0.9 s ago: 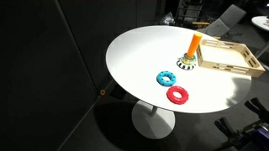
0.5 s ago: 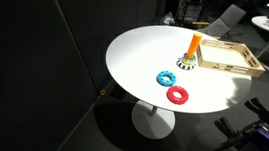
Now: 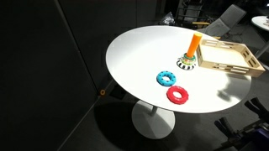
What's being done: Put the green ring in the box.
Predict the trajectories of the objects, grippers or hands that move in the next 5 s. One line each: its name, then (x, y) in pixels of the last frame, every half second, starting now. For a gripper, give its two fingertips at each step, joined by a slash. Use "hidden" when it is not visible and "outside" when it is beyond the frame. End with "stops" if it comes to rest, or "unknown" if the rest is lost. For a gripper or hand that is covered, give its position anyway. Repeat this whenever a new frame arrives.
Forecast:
gripper: outside outside outside outside/(257, 10) (246, 27)/(234, 30) (236, 36)/(223, 38) (232, 39)/(220, 41) (217, 48)/(205, 50) (207, 53)/(196, 56) (201, 54)/(191, 56) (198, 54)/(188, 57)

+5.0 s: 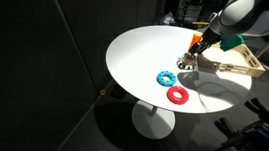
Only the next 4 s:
green ring: (190, 57) (189, 56) (187, 54) (187, 48) (189, 36) (195, 23) (206, 21) (211, 44) (214, 57)
stacking toy with orange peg: (190, 54) (189, 53) (187, 52) (186, 51) (185, 49) stops
gripper: (198, 54)/(188, 57) (195, 55)/(186, 59) (191, 54)/(185, 58) (191, 50)/(185, 53) (193, 38)/(187, 41) (199, 25)/(192, 26) (217, 17)/(208, 18) (238, 15)/(228, 15) (249, 13)/(234, 14)

